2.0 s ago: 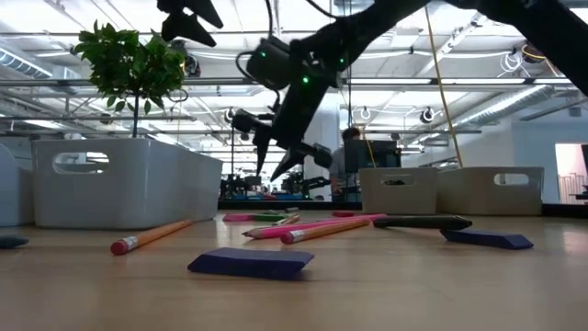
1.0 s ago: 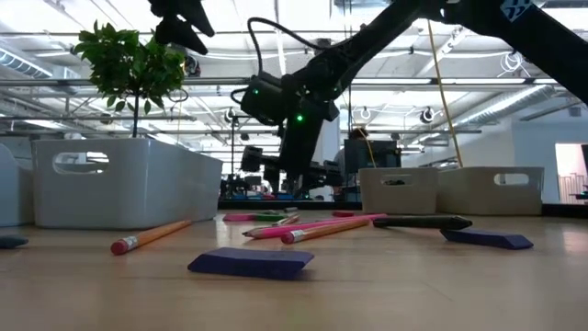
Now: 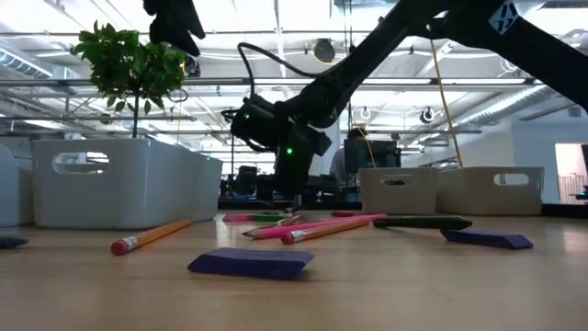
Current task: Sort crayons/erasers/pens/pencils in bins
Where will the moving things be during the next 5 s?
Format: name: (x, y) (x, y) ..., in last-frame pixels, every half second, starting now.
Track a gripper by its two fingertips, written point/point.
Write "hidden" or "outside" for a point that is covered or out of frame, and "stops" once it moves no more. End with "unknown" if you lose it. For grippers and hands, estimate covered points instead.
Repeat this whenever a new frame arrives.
black pen: (291, 211) (291, 211) (293, 211) (313, 207) (391, 163) (439, 81) hidden hidden hidden hidden hidden
robot's left gripper: (200, 55)/(204, 38) (199, 52)/(201, 35) (200, 52)/(201, 35) (200, 50)/(201, 31) (204, 38)/(206, 12) outside (256, 3)/outside (274, 69)/(278, 54) (268, 94)/(278, 81) (247, 65)/(255, 47) (238, 109)/(253, 96)
robot's right gripper: (277, 204)/(295, 206) (293, 211)/(303, 213) (296, 214)/(299, 214) (312, 204)/(316, 204) (406, 150)/(410, 148) (458, 72)/(461, 72) (481, 143)/(484, 143) (477, 181)/(480, 181) (451, 169)/(462, 169) (383, 91)/(390, 94) (310, 73)/(318, 78)

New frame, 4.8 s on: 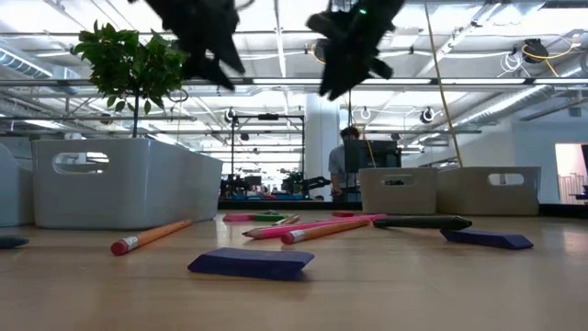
dark pen: (269, 212) (269, 212) (269, 212) (269, 212) (268, 212) (282, 177) hidden hidden hidden hidden hidden
robot's left gripper: (235, 93)/(245, 77) (251, 127)/(273, 119) (269, 194)/(297, 191) (263, 215)/(285, 214) (265, 222)/(266, 221) (283, 181)/(286, 181) (333, 22)/(335, 20) outside outside outside outside
robot's right gripper: (321, 91)/(329, 94) (316, 27)/(323, 33) outside outside outside outside (359, 1)/(369, 18) outside outside outside outside

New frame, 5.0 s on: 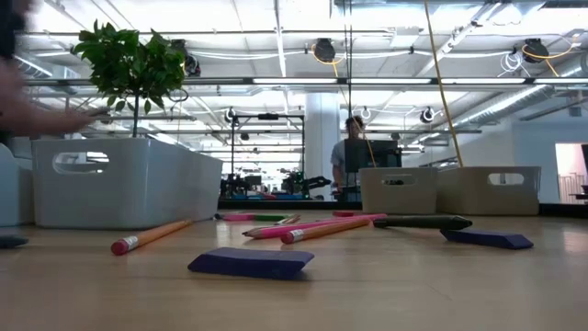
dark pen: hidden hidden hidden (405, 72) (454, 142) hidden hidden hidden hidden hidden hidden
robot's left gripper: outside outside outside outside outside (190, 8)/outside (217, 39)/(225, 26) (252, 140)/(268, 135) (234, 194)/(251, 197) (232, 216)/(242, 219) (232, 211)/(236, 212)
robot's right gripper: outside outside outside (384, 50)/(385, 51) (466, 145)/(468, 145) (479, 189)/(487, 188) (423, 118)/(433, 121) (373, 35)/(379, 44) (371, 27)/(377, 37) (371, 25)/(376, 36) (370, 9)/(373, 22)

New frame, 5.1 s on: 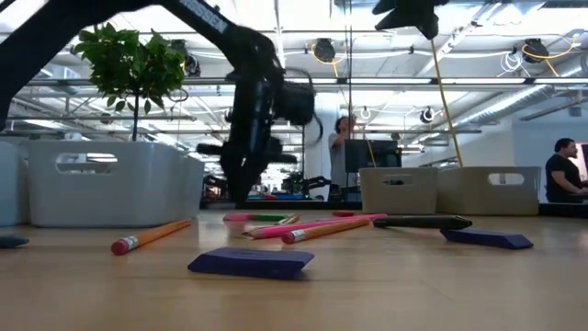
dark pen: (231, 205) hidden hidden hidden hidden (401, 44) hidden hidden hidden hidden hidden
robot's left gripper: (241, 200)/(243, 201) (314, 58)/(316, 56) outside outside outside outside outside outside outside outside outside
robot's right gripper: (374, 14)/(376, 26) (364, 58)/(367, 71) outside outside outside (379, 25)/(380, 26) (462, 140)/(463, 140) (479, 183)/(480, 183) (469, 184)/(480, 182) (432, 95)/(438, 102) outside

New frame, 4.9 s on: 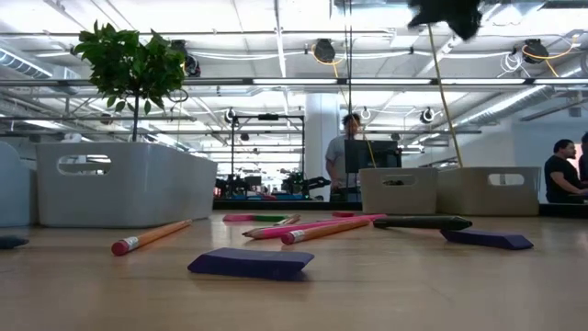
white plastic bin: (125, 185) (127, 185) (127, 185) (139, 183) (158, 180) (167, 179) (168, 178) (168, 176) (148, 153) (128, 160) (124, 179)
orange pencil with eraser: (153, 236) (153, 236) (153, 236) (154, 237) (155, 237) (156, 237) (156, 237) (157, 237) (168, 237) stops
robot's left gripper: outside outside outside outside outside outside (96, 117)/(41, 119) (103, 176)/(79, 180) (125, 140)/(124, 140) (75, 164)/(74, 164) (89, 145)/(69, 139)
robot's right gripper: (408, 6)/(407, 22) outside outside outside outside outside outside outside outside stops

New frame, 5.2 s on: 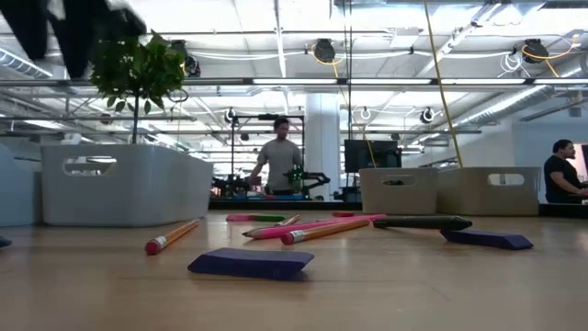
dark grey pen: (3, 242) (3, 242) (3, 242) (3, 242) (4, 242) (9, 209) (44, 81) hidden hidden hidden hidden
robot's left gripper: (73, 79)/(32, 61) outside outside outside outside outside (115, 63)/(109, 62) outside outside outside outside

